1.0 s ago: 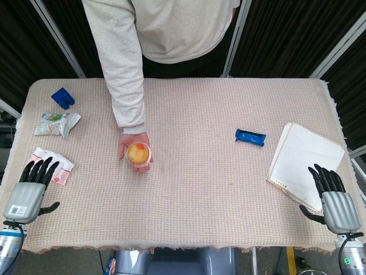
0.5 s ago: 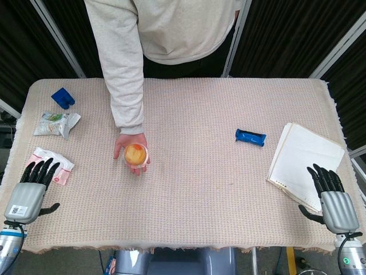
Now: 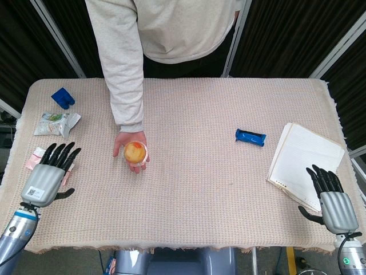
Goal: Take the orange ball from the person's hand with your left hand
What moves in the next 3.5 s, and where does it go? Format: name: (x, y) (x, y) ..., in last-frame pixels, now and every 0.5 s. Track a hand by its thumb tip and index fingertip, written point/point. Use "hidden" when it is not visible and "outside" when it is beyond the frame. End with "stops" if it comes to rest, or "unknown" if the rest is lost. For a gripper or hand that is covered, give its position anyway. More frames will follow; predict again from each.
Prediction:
orange ball in clear cup: (135, 153) (132, 151) (132, 151) (135, 149) (130, 154) (105, 179) (103, 183) (102, 183)
left robot hand: (74, 190)/(80, 148) (102, 167)/(117, 131) (126, 164)/(138, 137) (135, 160)/(145, 135) (130, 163)/(139, 142) (104, 188)/(113, 168) (102, 193)/(112, 174) (95, 190)/(106, 159)
person's hand: (114, 156)/(132, 171) (111, 154)/(129, 169) (111, 153)/(129, 168) (114, 151)/(131, 166) (116, 149)/(134, 164) (114, 148)/(133, 162) stops

